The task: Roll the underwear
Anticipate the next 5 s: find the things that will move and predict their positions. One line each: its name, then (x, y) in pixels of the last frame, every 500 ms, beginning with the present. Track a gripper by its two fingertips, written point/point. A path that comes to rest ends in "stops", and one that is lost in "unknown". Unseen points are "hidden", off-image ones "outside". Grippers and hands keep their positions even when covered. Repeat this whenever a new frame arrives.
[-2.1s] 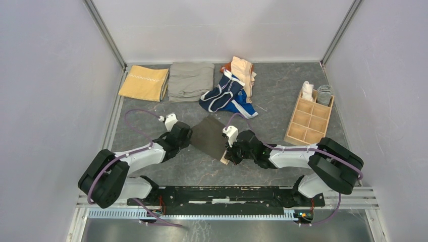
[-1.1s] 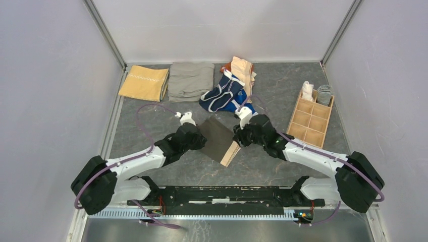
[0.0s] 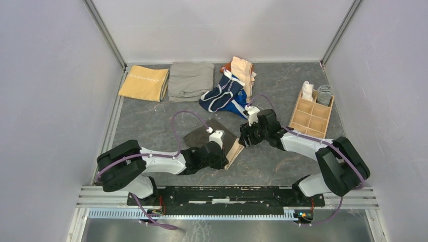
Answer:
dark olive underwear with beige waistband: (215, 142) (215, 144) (215, 145) (215, 145) (215, 145) (215, 146) (216, 147) (216, 148) (212, 153) stops
robot's left gripper: (228, 162)/(228, 162) (226, 165)/(226, 165) (226, 165)/(226, 165) (226, 166)/(226, 166) (226, 166)/(226, 166) (224, 165)/(224, 165) (204, 126)/(210, 124) (215, 122)/(222, 120) (215, 128)/(223, 126) (221, 131)/(229, 131) (218, 134)/(225, 134)
robot's right gripper: (239, 141)/(248, 137) (239, 144)/(244, 141) (239, 147)/(244, 145) (240, 149)/(243, 148) (239, 149)/(242, 148) (242, 149)/(242, 149) (242, 150)/(242, 150) (242, 154)/(242, 154) (236, 165)/(236, 165) stops

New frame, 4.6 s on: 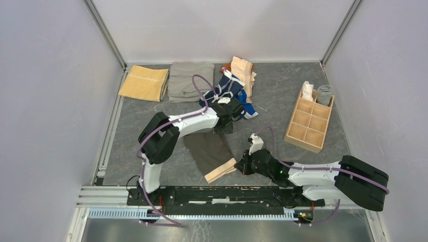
robot's left gripper: (219, 133)/(227, 132) (217, 134)/(224, 134) (219, 134)/(219, 134) (221, 134)/(221, 134) (223, 127)/(223, 127) (215, 132)/(215, 132) (210, 123)/(210, 123) (206, 127)/(206, 127) (199, 133)/(199, 133) (201, 127)/(201, 127) (198, 133)/(198, 133)
robot's right gripper: (235, 165)/(235, 165) (235, 165)/(235, 165) (235, 165)/(235, 165) (238, 163)/(238, 163) (241, 158)/(241, 158) (235, 157)/(235, 157) (239, 153)/(239, 153) (235, 154)/(235, 154) (230, 160)/(230, 160) (237, 147)/(237, 147) (236, 153)/(236, 153)

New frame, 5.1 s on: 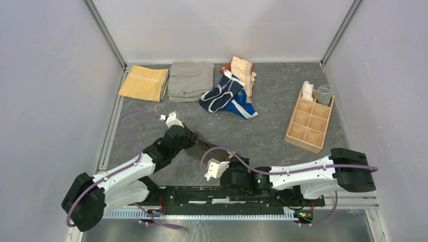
dark olive underwear with beige waistband: (209, 150) (209, 150) (209, 150) (210, 151) (213, 152) (217, 150) (221, 149) (221, 151) (219, 151) (220, 148) (226, 148)
robot's left gripper: (197, 135)/(197, 135) (194, 138)/(194, 138) (197, 130)/(197, 130) (193, 141)/(193, 141) (192, 148)/(192, 148) (196, 138)/(196, 138) (198, 135)/(198, 135) (198, 144)/(198, 144) (197, 133)/(198, 133) (194, 130)/(199, 128) (209, 140)/(213, 139)
robot's right gripper: (235, 154)/(235, 154) (235, 155)/(235, 155) (237, 145)/(237, 145) (235, 148)/(235, 148) (233, 153)/(233, 153) (238, 138)/(238, 138) (238, 142)/(238, 142) (239, 149)/(239, 149) (239, 144)/(239, 144) (247, 131)/(247, 131) (255, 150)/(255, 150)

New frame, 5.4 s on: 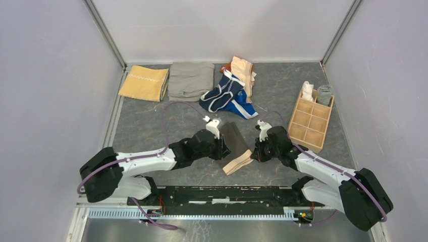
dark olive underwear with beige waistband: (230, 147) (226, 148) (226, 149) (226, 150) (226, 151) (226, 152) (227, 153) stops
robot's left gripper: (228, 151)/(230, 152) (233, 164)/(234, 165) (229, 172)/(229, 172) (229, 173)/(229, 173) (229, 173)/(229, 173) (230, 175)/(230, 175) (231, 176)/(231, 176) (232, 176)/(232, 176) stops
robot's right gripper: (251, 156)/(251, 156) (248, 159)/(251, 158) (246, 158)/(253, 156) (246, 160)/(251, 159) (246, 161)/(250, 161) (249, 162)/(255, 161) (249, 168)/(255, 168) (248, 169)/(253, 171) (249, 164)/(254, 167) (249, 160)/(253, 162) (250, 156)/(257, 157)

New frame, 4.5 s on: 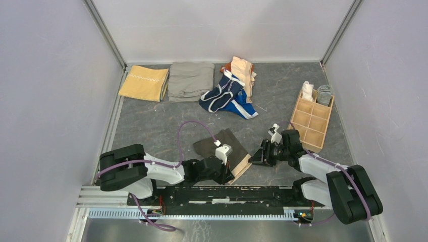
robot's left gripper: (234, 177)/(234, 177) (234, 178)/(234, 178) (234, 178)/(234, 178) (235, 178)/(235, 178) (236, 178)/(236, 178) (236, 178)/(236, 178) (237, 178)/(237, 178) (237, 178)/(237, 178) (236, 177)/(236, 177) (238, 166)/(239, 166) (243, 163)/(243, 163)
robot's right gripper: (249, 160)/(253, 162) (250, 156)/(257, 157) (250, 157)/(256, 158) (249, 160)/(254, 161) (248, 160)/(252, 161) (247, 159)/(250, 161) (247, 158)/(250, 159) (248, 157)/(249, 157) (248, 155)/(248, 155) stops

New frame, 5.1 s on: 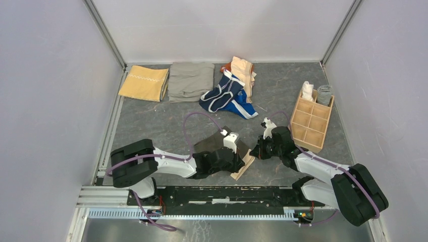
robot's left gripper: (245, 163)/(245, 163) (245, 167)/(245, 167) (246, 167)/(246, 167) (247, 167)/(247, 167) (244, 165)/(244, 165) (241, 168)/(241, 168) (244, 167)/(244, 167) (245, 167)/(245, 167) (244, 167)/(244, 167) (235, 169)/(235, 169) (231, 172)/(231, 172)
robot's right gripper: (250, 153)/(250, 153) (251, 153)/(251, 153) (247, 152)/(247, 152) (243, 160)/(243, 160) (245, 159)/(245, 159) (245, 158)/(245, 158) (243, 161)/(243, 161) (240, 166)/(240, 166) (241, 164)/(241, 164) (244, 159)/(244, 159) (243, 154)/(243, 154)

